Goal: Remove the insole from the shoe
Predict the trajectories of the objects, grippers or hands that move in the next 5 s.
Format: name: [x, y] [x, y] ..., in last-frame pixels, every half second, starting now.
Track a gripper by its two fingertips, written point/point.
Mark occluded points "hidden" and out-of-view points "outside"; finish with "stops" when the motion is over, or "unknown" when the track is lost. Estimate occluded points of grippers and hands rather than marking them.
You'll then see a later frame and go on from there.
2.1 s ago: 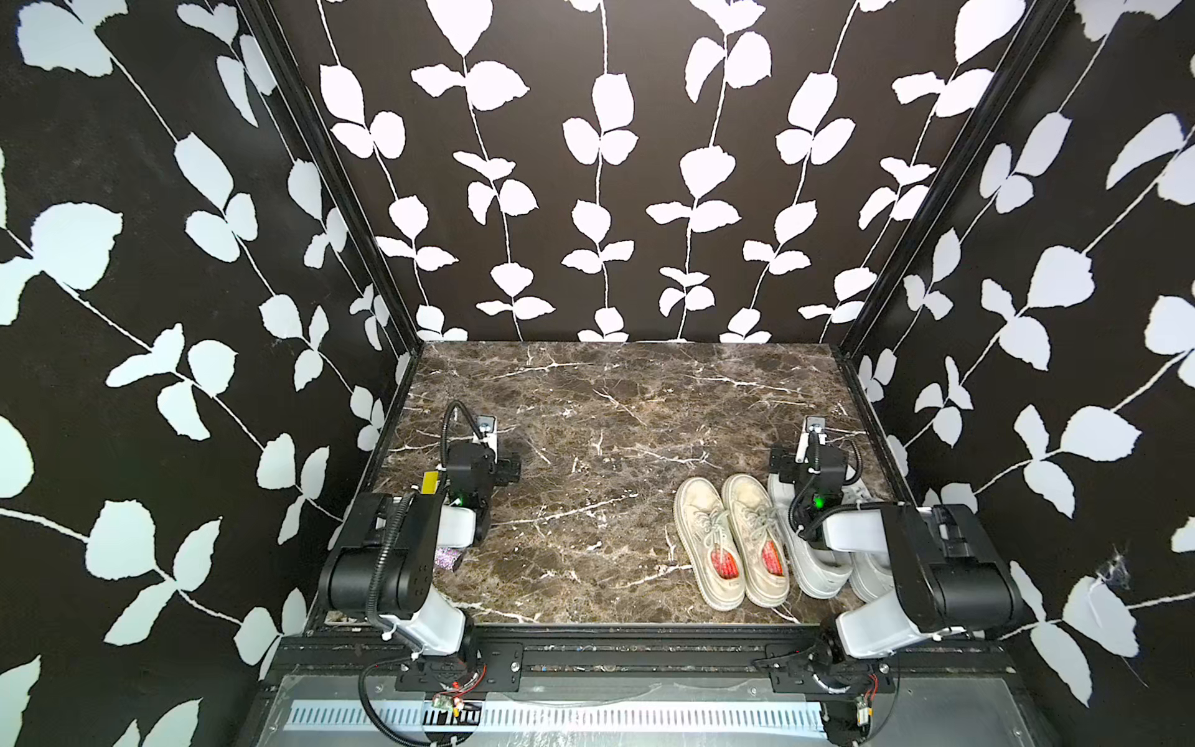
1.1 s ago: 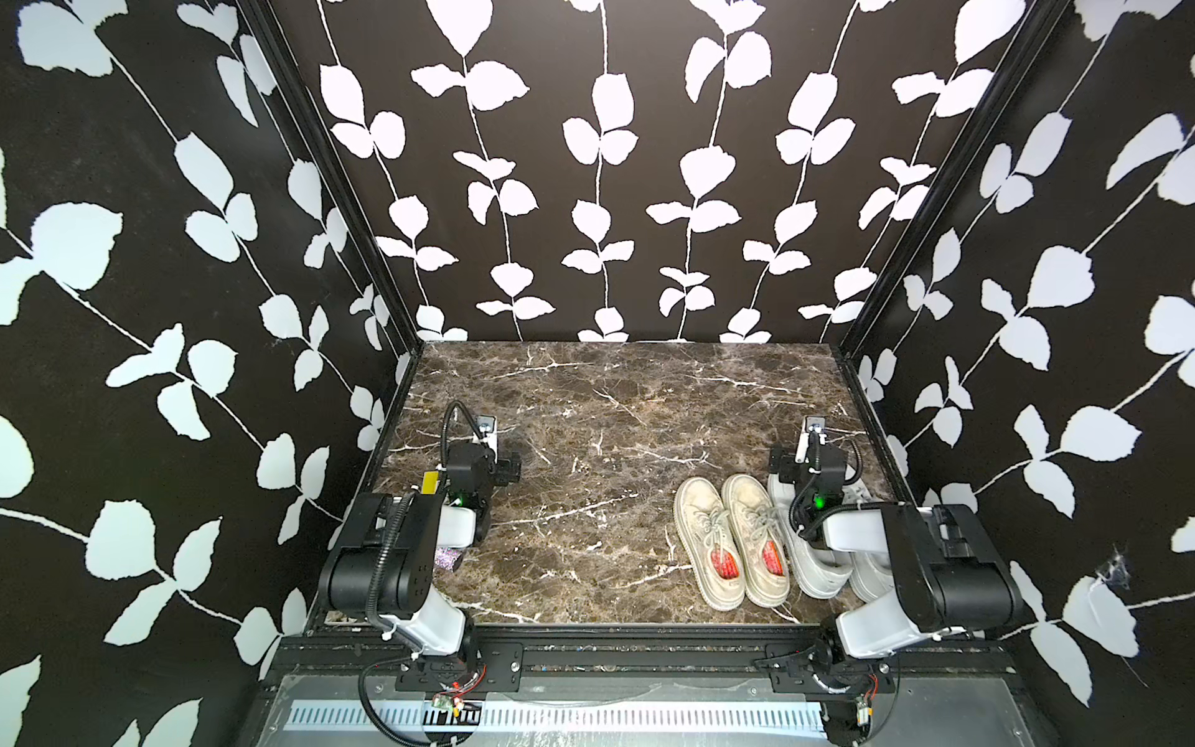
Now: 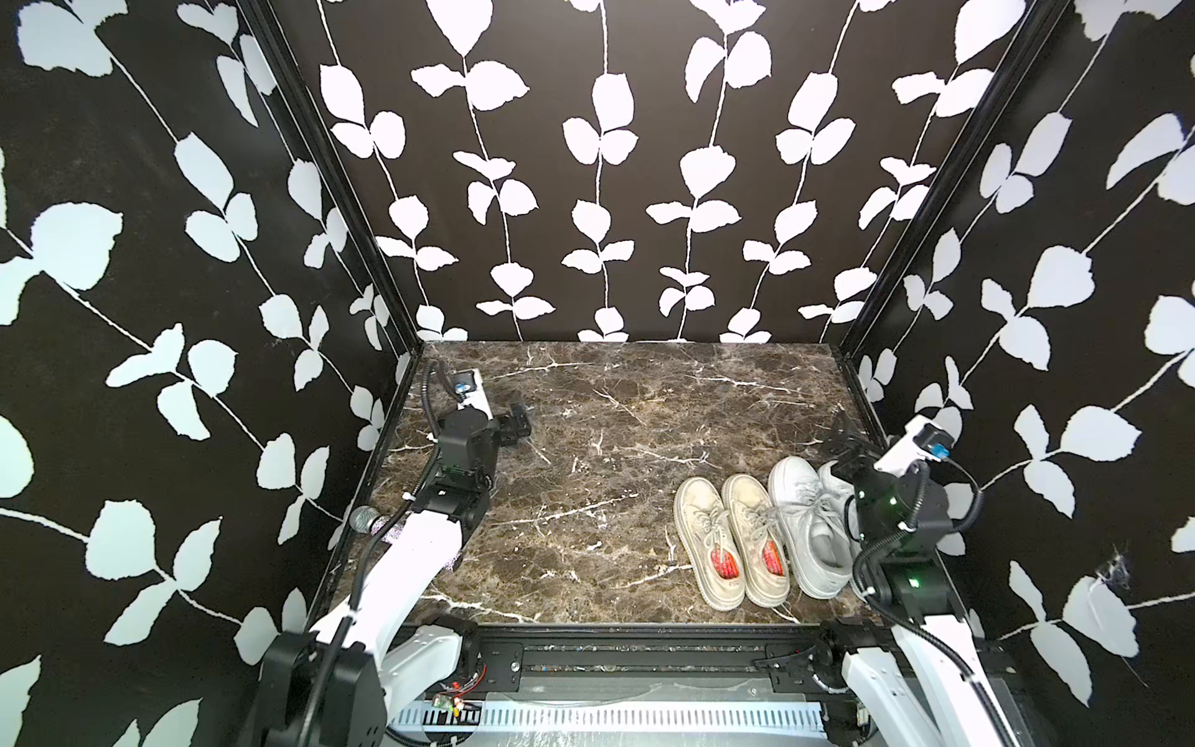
beige lace-up sneaker: [708, 542] [708, 542] [708, 542] [708, 542] [687, 529] [661, 514] [645, 504] [642, 504] stops
red insole: [717, 553] [717, 553] [717, 553] [717, 553] [695, 540] [668, 523] [651, 514] [648, 515] [642, 514] stops
robot's left gripper: [467, 403]/[517, 394] [502, 433]/[547, 425] [562, 463]/[606, 468] [559, 467]/[603, 472] [558, 470]/[602, 475] [560, 476]/[603, 481] [607, 500]/[648, 514] [607, 509]/[647, 516] [609, 509]/[636, 511] stops
robot's right gripper: [836, 413]/[885, 435] [764, 464]/[807, 480] [705, 534]/[749, 530] [691, 551]/[732, 544] [662, 529]/[696, 524] [629, 497]/[665, 491] [673, 520]/[711, 514] [660, 526]/[697, 520] [658, 517]/[694, 513] [638, 496]/[664, 496] [636, 492]/[646, 492]

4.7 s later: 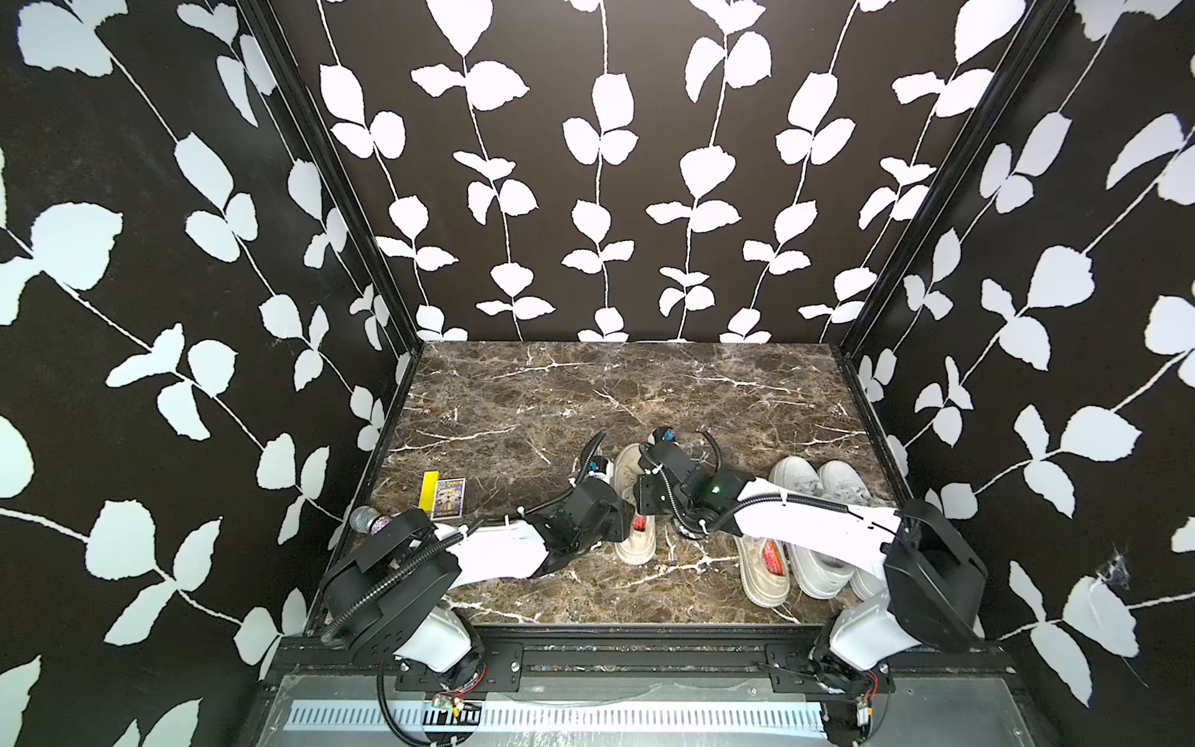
robot's left gripper: [611, 508]/[632, 509] [612, 508]/[632, 509] [609, 507]/[631, 508] [608, 506]/[630, 508] [611, 506]/[628, 508] [613, 504]/[621, 505] [608, 502]/[610, 502] [607, 501]/[609, 501] [622, 503]/[623, 504] stops
robot's right gripper: [634, 490]/[653, 490] [637, 495]/[645, 495] [647, 493]/[653, 493] [640, 499]/[651, 498] [644, 501]/[650, 501] [655, 499]/[656, 499] [687, 487]/[689, 487] [676, 490]/[685, 490] [647, 504]/[659, 502] [657, 498]/[659, 497] [675, 489]/[676, 489]

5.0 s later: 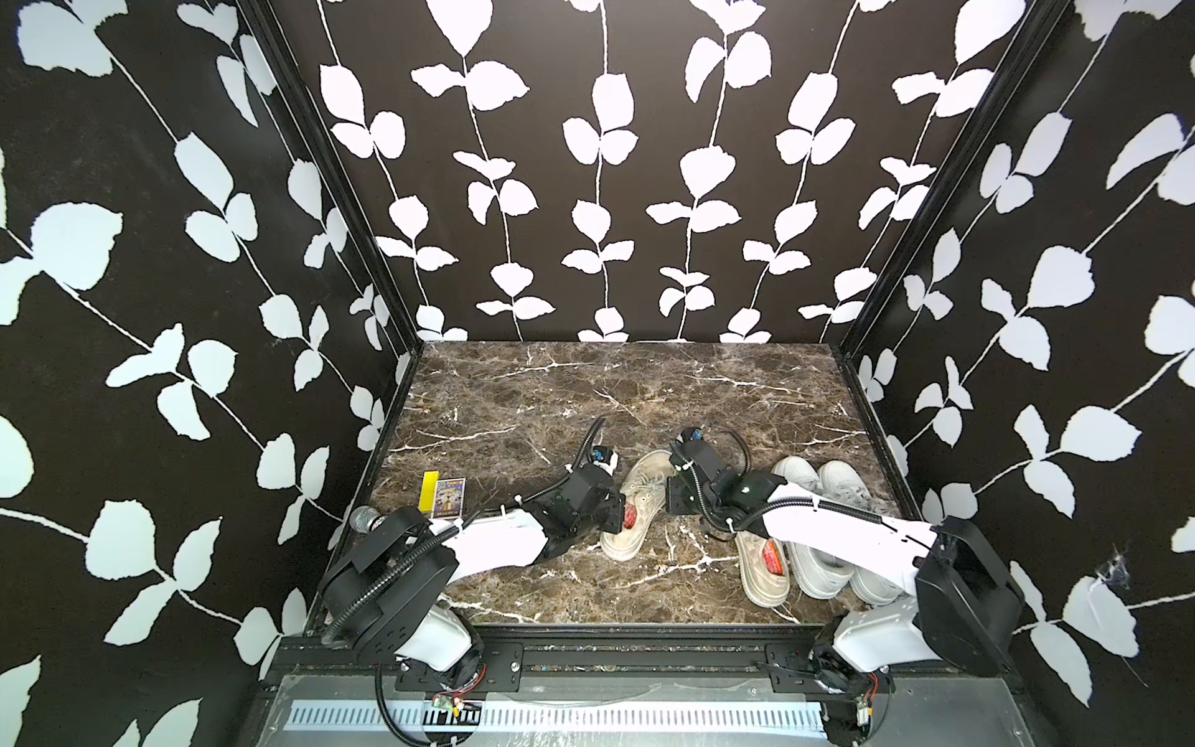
robot's right gripper: [675, 489]/[676, 489] [702, 480]/[703, 480] [745, 468]/[746, 469] [694, 483]/[701, 484] [641, 506]/[652, 505] [634, 503]/[645, 501] [645, 499]/[646, 499] [666, 492]/[667, 492] [663, 500]/[672, 501] [653, 503]/[669, 501] [644, 501]/[662, 499]

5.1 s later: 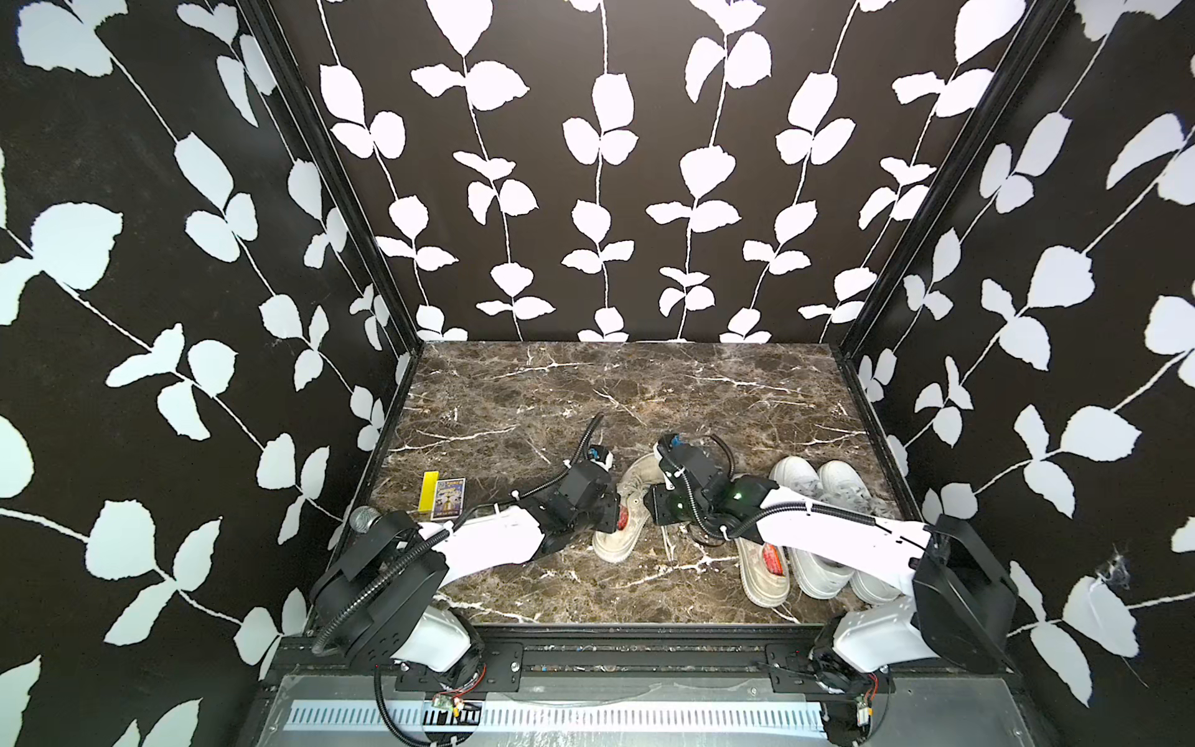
robot's right gripper: [644, 501]/[657, 499] [665, 497]/[666, 497] [714, 486]/[716, 486] [747, 481]/[748, 481] [696, 492]/[723, 491] [647, 504]/[661, 500] [639, 496]/[648, 494] [658, 498]/[659, 498] [662, 502]/[670, 501] [650, 492]/[673, 485] [638, 497]/[658, 489]

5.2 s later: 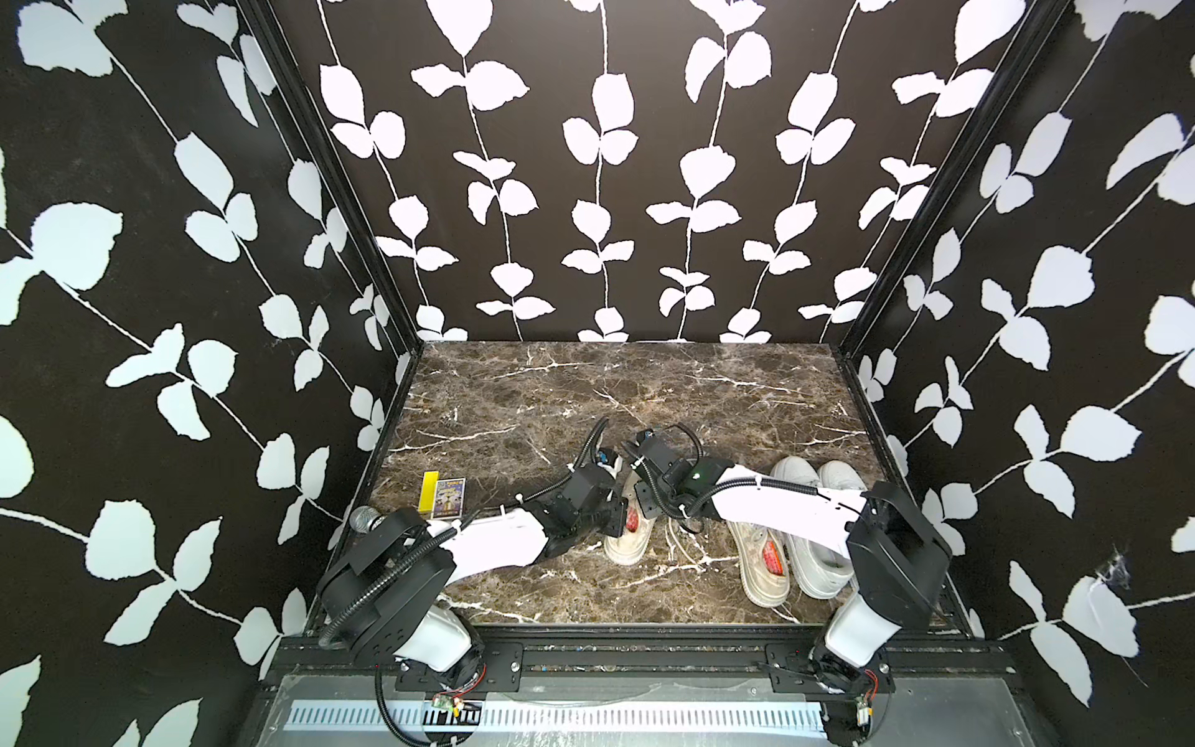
robot's right gripper: [644, 494]/[660, 488] [645, 482]/[658, 478] [637, 469]/[656, 466] [632, 428]/[660, 429] [637, 410]/[676, 413] [660, 471]/[702, 470] [644, 500]/[681, 495] [644, 506]/[679, 503] [653, 508]/[688, 506] [632, 506]/[661, 503] [641, 509]/[664, 507]

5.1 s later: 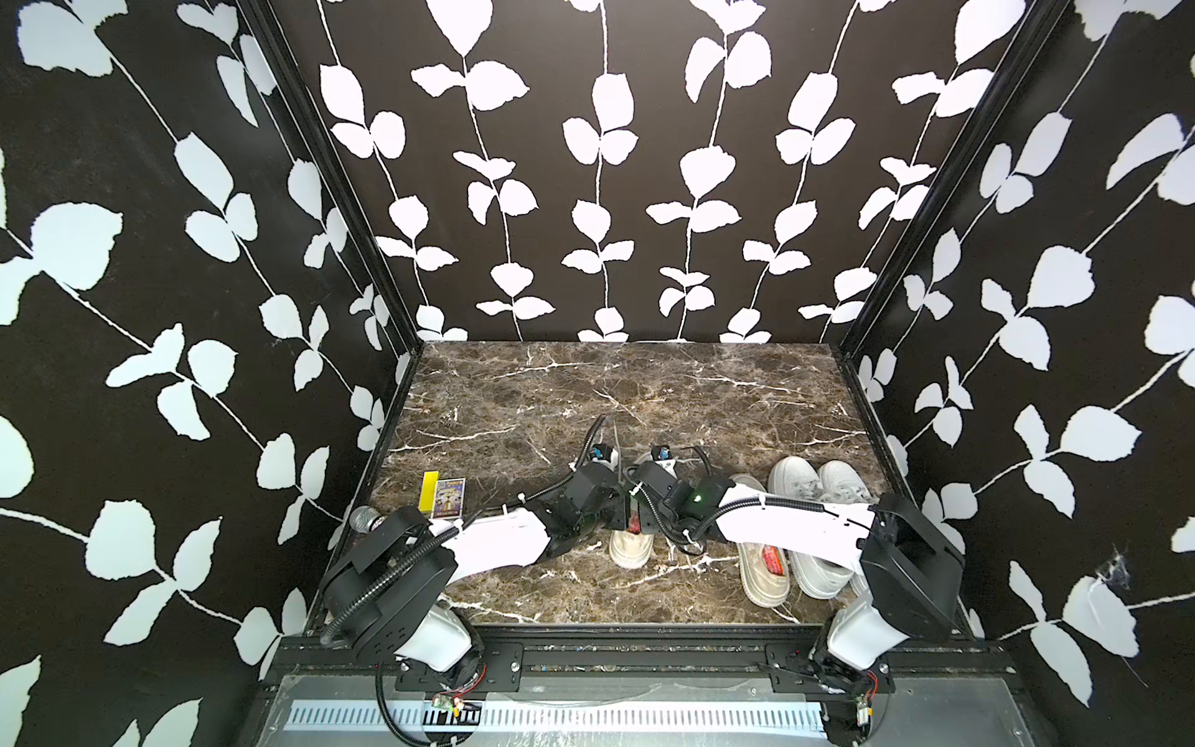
robot's right gripper: [645, 509]/[666, 508] [667, 509]/[671, 509] [661, 510]/[673, 509] [651, 507]/[672, 496] [627, 520]/[640, 506] [628, 518]/[639, 507] [635, 506]/[639, 502] [637, 491]/[638, 490] stops

